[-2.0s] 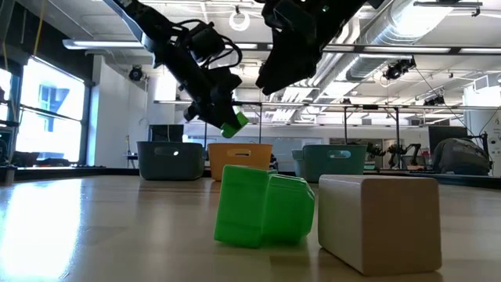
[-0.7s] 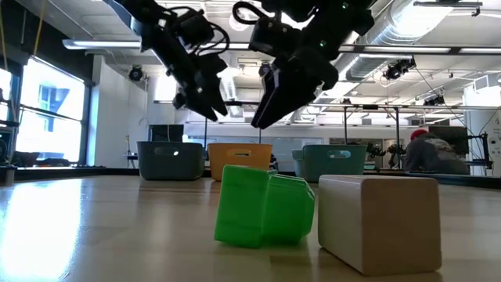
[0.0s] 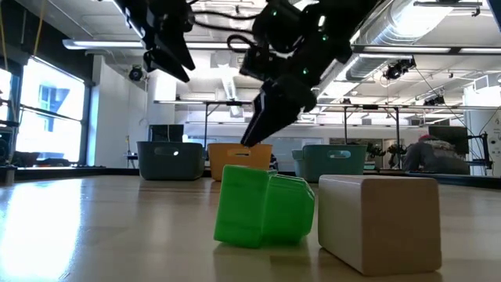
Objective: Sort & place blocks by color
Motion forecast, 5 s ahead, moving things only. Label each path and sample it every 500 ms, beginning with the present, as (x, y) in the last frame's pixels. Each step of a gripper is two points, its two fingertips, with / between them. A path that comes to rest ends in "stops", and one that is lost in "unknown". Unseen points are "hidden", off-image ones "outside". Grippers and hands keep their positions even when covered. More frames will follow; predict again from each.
red block: hidden hidden hidden (246, 129) (244, 77) (243, 32) (239, 10) (239, 2) hidden hidden hidden
robot's left gripper: (188, 81)/(193, 71) (186, 81)/(190, 70) (185, 81)/(189, 71) (186, 81)/(189, 71) (207, 62)/(204, 56) (217, 44)/(217, 45) (218, 25)/(221, 30) outside/(229, 4) outside outside outside/(240, 2)
robot's right gripper: (247, 144)/(243, 143) (251, 181)/(247, 176) (250, 186)/(249, 184) (245, 149)/(245, 149) (238, 79)/(239, 84) (238, 23)/(239, 32) (233, 3)/(234, 14) outside outside outside outside

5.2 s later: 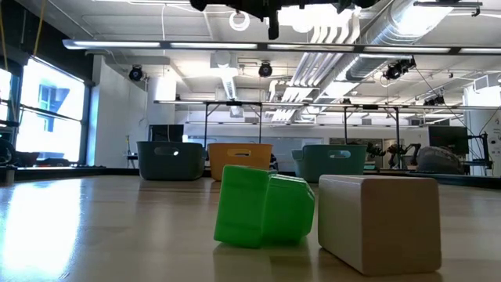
red block: hidden (233, 2) (233, 3) (231, 2) (215, 21) (203, 58) (191, 85) (182, 109) (177, 132) (173, 150) hidden
robot's left gripper: outside/(241, 1) outside outside outside (218, 5)/(221, 13) (207, 50)/(209, 56) (193, 81)/(197, 84) (186, 111)/(190, 113) (181, 142)/(185, 144) (179, 151)/(184, 154) (168, 149)/(175, 153)
robot's right gripper: outside outside/(227, 0) outside outside outside/(231, 10) (228, 14)/(231, 32) (239, 14)/(235, 31) (261, 31)/(250, 44) (267, 38)/(256, 51) (276, 39)/(261, 52) (294, 13)/(270, 30)

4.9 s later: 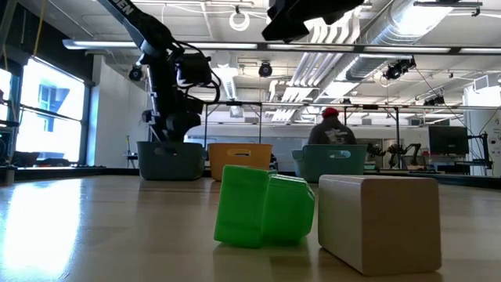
tan cube: (380, 224) (380, 224) (380, 224) (380, 224) (380, 224) (380, 224) (380, 224) (380, 224) (379, 220) (340, 93) (307, 77)
robot's left gripper: (171, 151)/(179, 155) (178, 135)/(185, 138) (176, 118)/(182, 117) (165, 88)/(169, 78) (159, 81)/(162, 70) (155, 75)/(159, 63) (154, 72)/(159, 59) (155, 72)/(160, 59) (157, 72)/(163, 60) (159, 71)/(165, 59) (158, 64)/(162, 52)
robot's right gripper: (289, 20)/(267, 36) outside/(276, 14) (320, 35)/(270, 38) (327, 19)/(267, 28) outside/(287, 14) outside/(323, 31) (405, 109)/(342, 133) (403, 205)/(341, 195) (401, 211)/(366, 207) (345, 93)/(333, 101) (306, 75)/(308, 75)

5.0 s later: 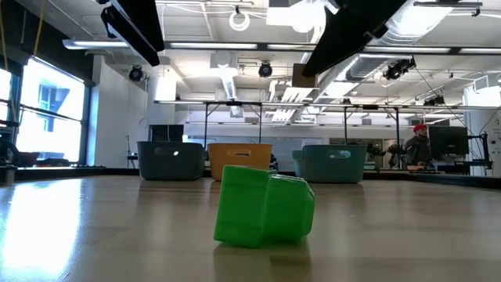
tan cube: (305, 76) (311, 94) (322, 120) (331, 143) (334, 153) hidden hidden hidden hidden hidden hidden
robot's left gripper: (158, 64)/(161, 51) (154, 58)/(155, 43) (173, 41)/(171, 20) (183, 32)/(181, 7) (176, 42)/(177, 14) (180, 40)/(172, 10) (156, 53)/(147, 39) (137, 51)/(132, 44) (128, 50)/(127, 47) stops
robot's right gripper: (305, 75)/(308, 75) (312, 92)/(317, 90) (326, 120)/(331, 118) (326, 146)/(332, 145) (326, 157)/(333, 157) (325, 157)/(334, 156) (317, 132)/(326, 134) (300, 110)/(306, 116) (286, 69)/(287, 83) (286, 8)/(272, 30) outside

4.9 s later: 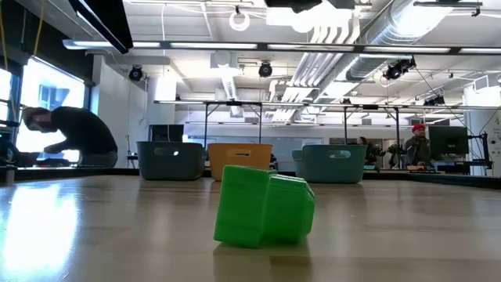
green two-stud block: (263, 207) (263, 207) (263, 207) (263, 207) (263, 207) (254, 206) (241, 203) (214, 156) (218, 106) (240, 100) (245, 119)
robot's left gripper: (128, 51)/(131, 47) (123, 53)/(130, 47) (122, 53)/(129, 47) (122, 53)/(130, 46) (124, 52)/(132, 45) (126, 51)/(135, 43) (127, 51)/(135, 43) (127, 51)/(135, 43) (129, 50)/(136, 42) (147, 41)/(153, 28) (184, 21)/(184, 4)
robot's right gripper: outside/(270, 1) outside (348, 68)/(270, 64) (331, 141)/(255, 121) (314, 157)/(243, 139) (307, 202)/(238, 177) (295, 215)/(251, 199) (247, 175)/(224, 163) (227, 110)/(225, 103) (246, 106)/(250, 101) (247, 124)/(253, 124)

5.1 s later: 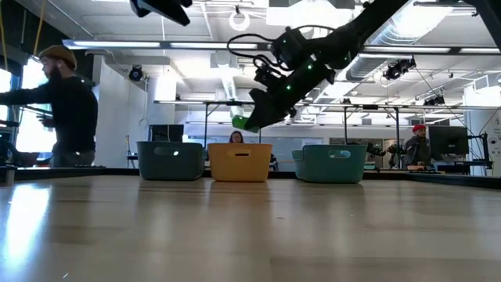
green two-stud block: (245, 124) (245, 141) (244, 154) stops
robot's left gripper: (188, 22)/(190, 6) (183, 38)/(186, 24) (159, 52)/(159, 38) (139, 52)/(136, 38) (123, 55)/(114, 41) (115, 51)/(101, 37) (113, 49)/(97, 35) (117, 54)/(102, 42) stops
robot's right gripper: (246, 126)/(252, 127) (251, 141)/(257, 141) (252, 135)/(261, 135) (261, 84)/(266, 90) (277, 60)/(276, 70) (295, 32)/(292, 43) (352, 29)/(350, 40) (387, 49)/(384, 62) (381, 76)/(378, 89) (381, 80)/(377, 92) (381, 81)/(377, 92)

